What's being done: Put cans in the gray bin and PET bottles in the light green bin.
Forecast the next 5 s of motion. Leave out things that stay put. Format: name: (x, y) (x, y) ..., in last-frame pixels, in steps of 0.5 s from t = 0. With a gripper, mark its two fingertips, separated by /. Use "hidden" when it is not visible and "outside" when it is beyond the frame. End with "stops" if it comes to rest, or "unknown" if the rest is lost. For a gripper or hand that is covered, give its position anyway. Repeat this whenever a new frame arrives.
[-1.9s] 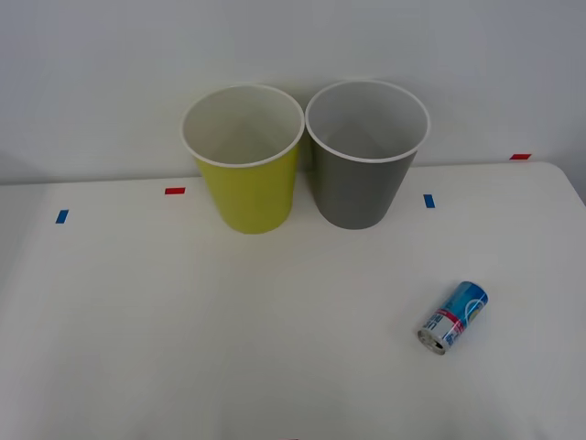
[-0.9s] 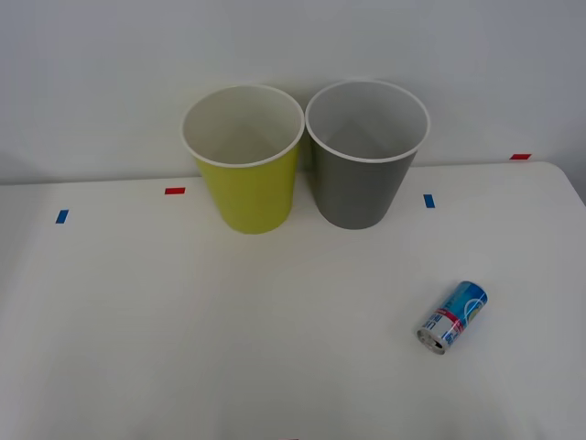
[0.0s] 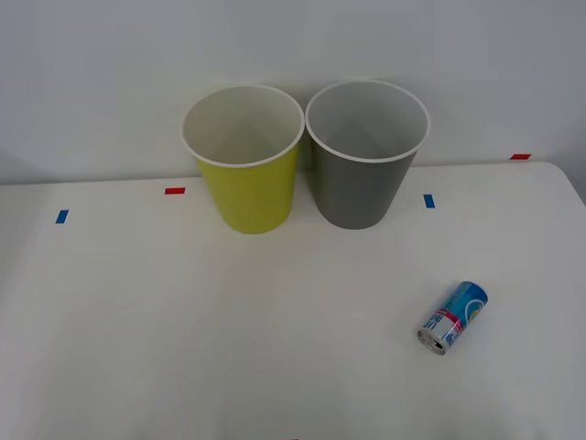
robot's right gripper: outside outside outside (508, 394)/outside (501, 355)/(577, 372) (489, 342)/(558, 368) (472, 301)/(530, 338) (465, 282)/(514, 324) (462, 280)/(511, 324) (461, 283)/(509, 326) (455, 282)/(502, 325)

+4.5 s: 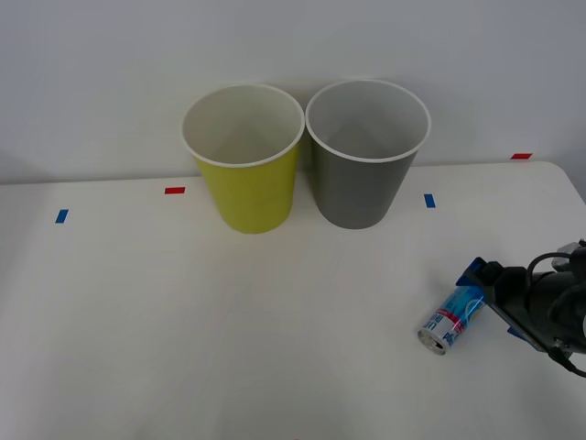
blue and white drink can: (452, 317) (452, 317) (452, 317) (452, 317) (452, 317) (453, 318) (454, 320) (456, 323) (465, 319) (479, 307) (495, 277)
robot's right gripper: (461, 283)/(509, 327) (455, 282)/(501, 325) (444, 286)/(491, 327) (438, 288)/(486, 328) (435, 290)/(483, 327) (434, 293)/(483, 330) (444, 302)/(472, 322) (456, 312)/(457, 312) (459, 304)/(460, 305) (475, 289)/(476, 289) (486, 257)/(487, 258)

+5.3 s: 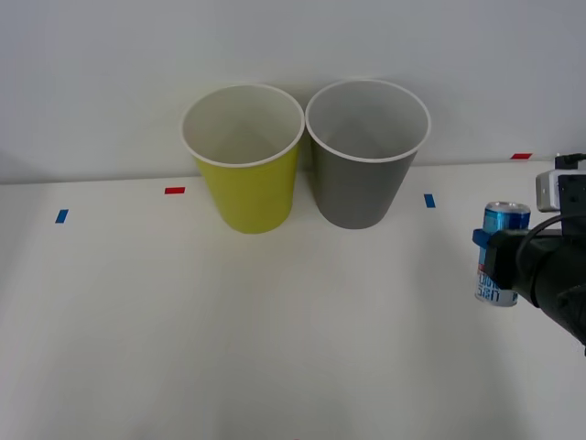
blue and white drink can: (502, 254) (507, 214) (482, 149) (456, 82) (427, 52) (398, 32) (382, 27) (360, 141) hidden hidden hidden
robot's right gripper: (491, 231)/(492, 231) (499, 194)/(501, 194) (488, 120)/(489, 120) (450, 52)/(452, 52) (415, 0)/(417, 0) outside outside outside outside (418, 50)/(498, 49) (453, 110)/(534, 107)

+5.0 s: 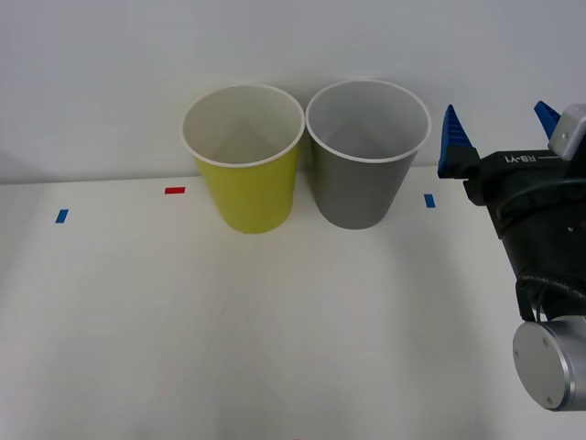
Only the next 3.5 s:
robot's right gripper: (453, 110)/(534, 107) (483, 183)/(571, 176) (516, 258)/outside (542, 330)/outside (547, 379)/outside (546, 391)/outside stops

